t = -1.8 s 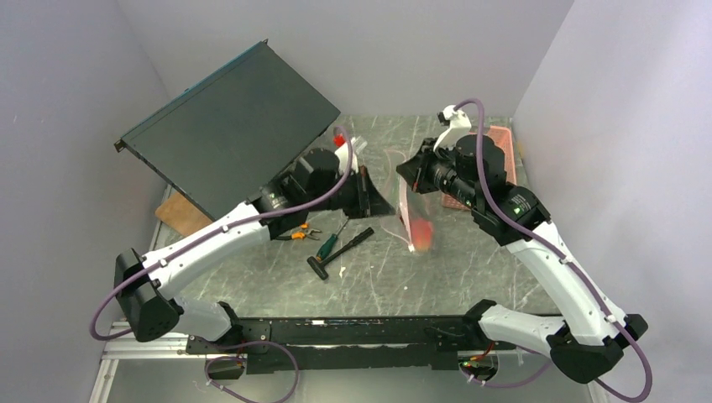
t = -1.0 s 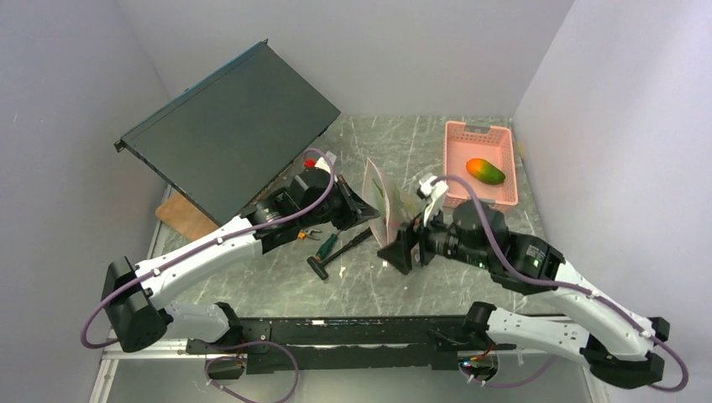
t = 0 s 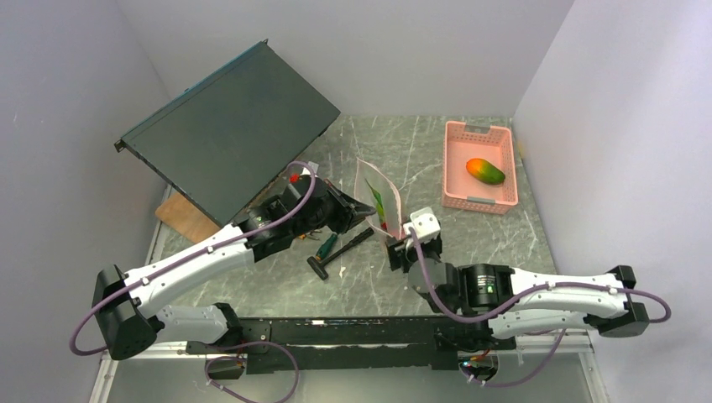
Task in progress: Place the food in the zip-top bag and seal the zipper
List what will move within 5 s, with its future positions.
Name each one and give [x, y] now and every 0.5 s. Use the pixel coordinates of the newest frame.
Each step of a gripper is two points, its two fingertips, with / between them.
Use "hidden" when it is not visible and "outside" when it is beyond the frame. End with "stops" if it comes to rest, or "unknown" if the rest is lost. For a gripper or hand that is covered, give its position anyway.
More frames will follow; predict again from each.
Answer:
clear zip-top bag of food: [383, 207] [387, 210] [375, 193] [367, 168] [376, 166] [379, 186] [377, 196] stops
robot's left gripper: [374, 209]/[374, 209] [354, 211]/[368, 193] [306, 178]/[329, 182] [289, 165]/[319, 181] [336, 137]/[352, 167] [376, 137]/[380, 172] [388, 153]/[390, 177] [383, 167]/[383, 167] stops
robot's right gripper: [388, 235]/[412, 225] [395, 216]/[397, 214] [385, 157]/[387, 155] [375, 136]/[377, 134] [382, 161]/[383, 159] [385, 169]/[386, 167] [387, 172]/[387, 171] [390, 178]/[395, 165] [396, 182]/[403, 170] [397, 175]/[398, 172] [398, 174]/[398, 173]

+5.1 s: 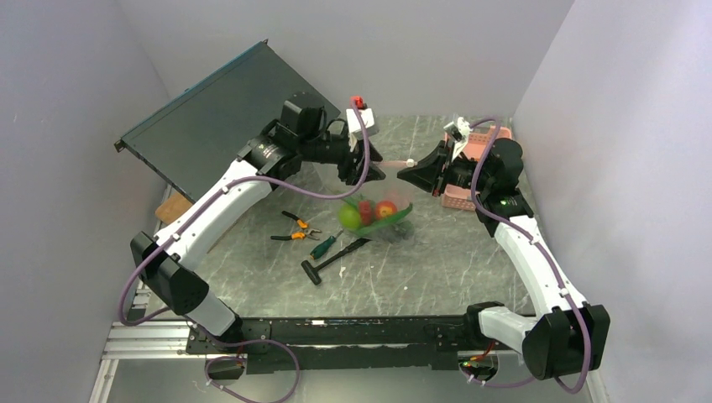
robot's left gripper: [382, 160]/[385, 176] [404, 153]/[407, 176] [411, 161]/[413, 175] [413, 165]/[414, 171] [414, 170]/[414, 170] [406, 167]/[406, 167] [397, 166]/[397, 166] [395, 164]/[395, 164] [397, 167]/[397, 167] [397, 169]/[397, 169] [389, 164]/[389, 164]

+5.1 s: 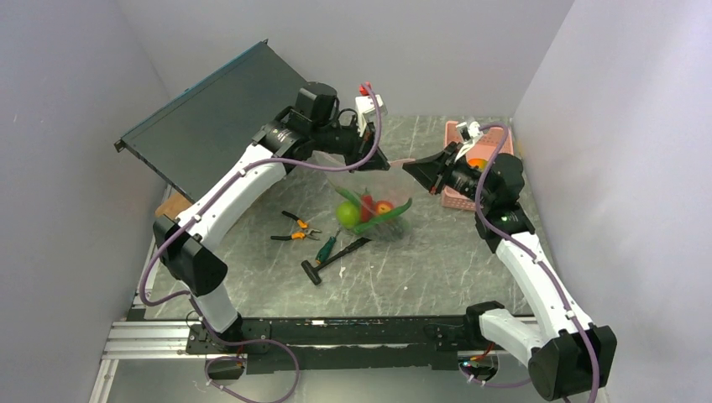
clear zip-top bag of food: [370, 196] [368, 198] [368, 200] [368, 200] [368, 200] [368, 200] [378, 200] [383, 201] [383, 201] [405, 158] [407, 141]
robot's left gripper: [388, 166]/[388, 166] [383, 170]/[383, 170] [381, 175]/[381, 175] [381, 174]/[381, 174] [382, 173]/[382, 173] [381, 174]/[381, 174] [383, 170]/[383, 170] [350, 176]/[350, 176] [332, 175]/[332, 175] [303, 153]/[325, 172] [287, 177]/[309, 195]
robot's right gripper: [404, 163]/[405, 163] [391, 165]/[399, 146] [390, 169]/[391, 157] [385, 167]/[387, 159] [385, 172]/[386, 167] [384, 172]/[384, 172] [418, 164]/[418, 164] [426, 162]/[427, 162] [425, 161]/[425, 161] [431, 122]/[432, 122] [409, 106]/[410, 106]

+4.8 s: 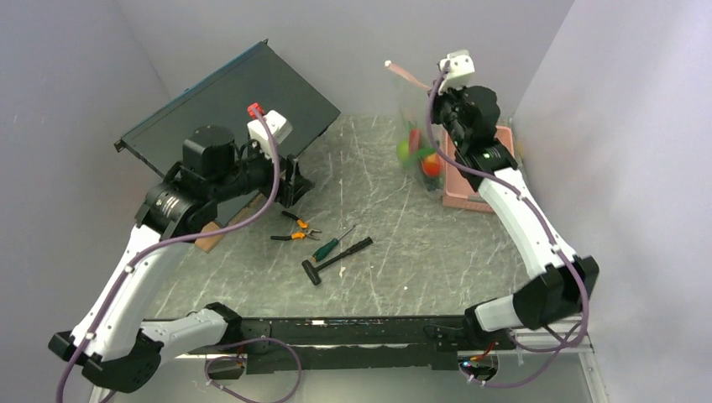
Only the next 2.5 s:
clear zip-top bag of food: [418, 134] [394, 150] [375, 166] [368, 184] stops
robot's left gripper: [291, 164]/[314, 182] [282, 184]/[304, 201] [283, 189]/[305, 205] [270, 187]/[296, 204] [206, 172]/[245, 185] [141, 180]/[187, 185]
robot's right gripper: [431, 91]/[431, 91] [372, 158]/[373, 157] [369, 196]/[369, 195] [362, 208]/[375, 199] [409, 173]/[444, 157] [451, 166]/[490, 157]

